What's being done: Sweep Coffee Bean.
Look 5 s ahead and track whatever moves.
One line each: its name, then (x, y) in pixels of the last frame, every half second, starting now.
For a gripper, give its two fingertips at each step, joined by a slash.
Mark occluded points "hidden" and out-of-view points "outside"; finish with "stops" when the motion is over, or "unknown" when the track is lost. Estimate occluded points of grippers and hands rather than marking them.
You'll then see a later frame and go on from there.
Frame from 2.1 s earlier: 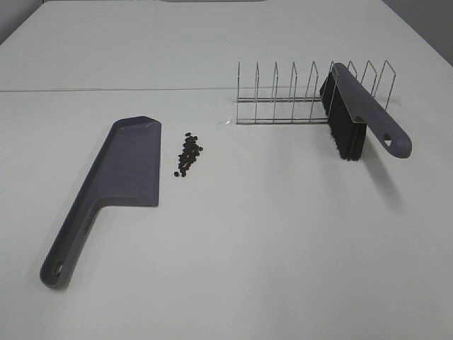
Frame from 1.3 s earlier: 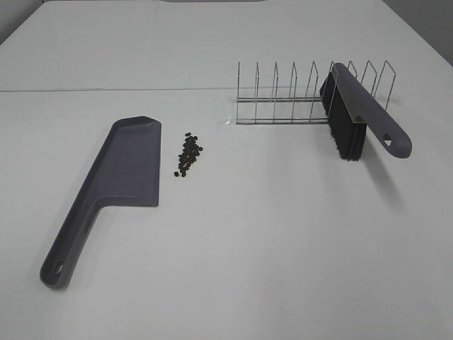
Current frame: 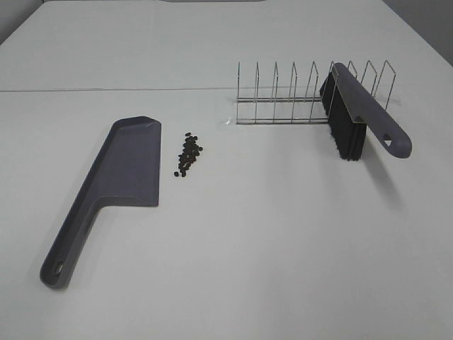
left gripper: outside outside outside outside outside outside outside outside outside (16, 175)/(72, 175) (50, 217)/(103, 221)

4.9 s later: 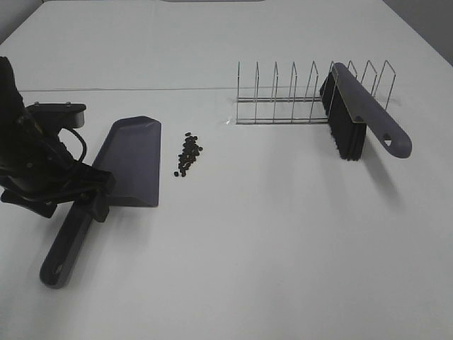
dark grey dustpan: (111, 187) (111, 187) (111, 187) (98, 167) (86, 148) (80, 135) stops
left gripper: (49, 217)/(102, 221) (57, 220)/(107, 224) (69, 217)/(101, 220) (57, 199)/(85, 202) (46, 182)/(71, 186) (39, 171)/(66, 176) (39, 171)/(66, 176) (38, 171)/(65, 176) stops
right gripper: outside outside outside outside outside outside outside (435, 40)/(452, 41) (403, 45)/(434, 46) (365, 62)/(407, 61) (353, 86)/(390, 84)

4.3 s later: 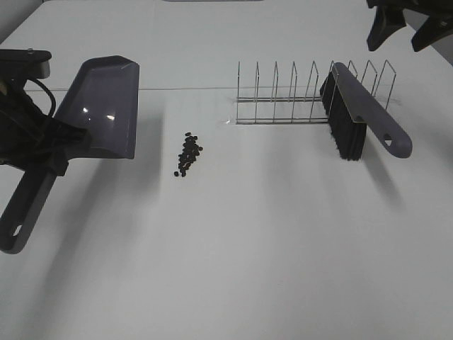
dark grey dustpan: (79, 136) (79, 136) (79, 137) (79, 137) (79, 137) (79, 138) (84, 153) (94, 182) (99, 187) (104, 191) (108, 194)
grey hand brush with black bristles: (358, 115) (358, 115) (358, 115) (361, 107) (368, 80) (376, 55) (361, 70) (312, 132) (271, 147) (229, 162) (184, 165)
pile of coffee beans: (188, 154) (188, 154) (188, 154) (188, 154) (188, 154) (188, 154) (188, 154) (188, 154) (185, 155) (182, 156) (141, 171)
left gripper: (35, 171)/(62, 175) (35, 171)/(62, 175) (35, 171)/(62, 175) (35, 171)/(62, 175) (35, 171)/(62, 175) (35, 172)/(62, 176) (40, 184)/(66, 189) (51, 210)/(76, 215) (57, 216)/(82, 220) (63, 221)/(88, 226) (67, 225)/(91, 229)
right gripper: (371, 50)/(415, 51) (359, 74)/(398, 73) (347, 99)/(380, 96) (342, 106)/(371, 102) (350, 81)/(377, 76) (353, 56)/(384, 52) (335, 71)/(366, 66) (287, 135)/(314, 127) (247, 150)/(273, 141) (207, 166)/(232, 156) (163, 168)/(188, 159)

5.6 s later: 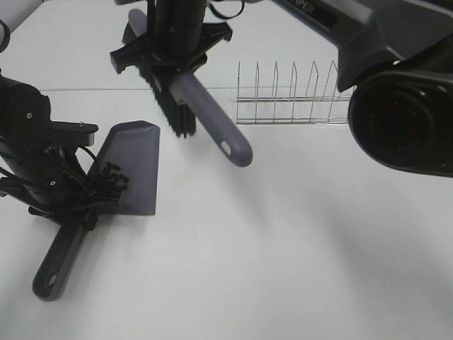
dark grey dustpan: (108, 194) (108, 194) (108, 194) (105, 173) (103, 156) stops
grey hand brush with black bristles: (183, 92) (278, 14) (404, 38) (406, 109) (391, 144) (383, 129) (376, 124) (370, 118) (367, 113) (365, 112) (360, 116)
pile of coffee beans: (110, 180) (110, 180) (110, 180) (108, 158) (106, 140) stops
left gripper: (67, 225)/(91, 229) (67, 225)/(91, 229) (67, 225)/(91, 229) (63, 204)/(89, 208) (61, 189)/(88, 193) stops
right gripper: (160, 92)/(188, 84) (255, 8)/(284, 5) (378, 41)/(411, 37) (380, 109)/(411, 104) (367, 147)/(396, 141) (359, 133)/(386, 128) (355, 128)/(382, 123) (350, 121)/(376, 117) (348, 115)/(374, 112) (346, 113)/(373, 111) (342, 116)/(370, 114)

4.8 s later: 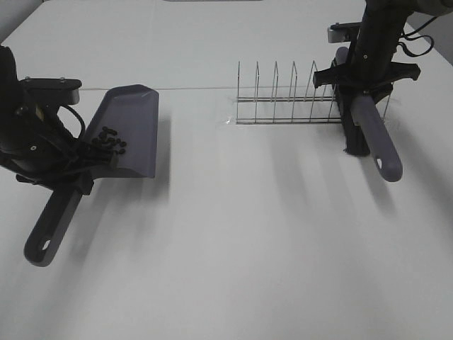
dark grey dustpan: (103, 158) (103, 158) (103, 158) (120, 155) (137, 169) (144, 179) (150, 187) stops
pile of coffee beans: (107, 144) (107, 144) (107, 144) (124, 140) (140, 155) (146, 168) (151, 178) stops
left gripper: (61, 191)/(88, 195) (61, 191)/(88, 195) (61, 190)/(88, 194) (78, 187)/(105, 191) (96, 201)/(122, 205) (100, 208)/(130, 211) (97, 208)/(131, 211) (55, 184)/(91, 190) (0, 174)/(1, 181) outside outside
right gripper: (344, 115)/(372, 113) (339, 117)/(367, 115) (343, 97)/(379, 95) (345, 69)/(385, 68) (378, 83)/(424, 81) outside outside outside outside outside outside

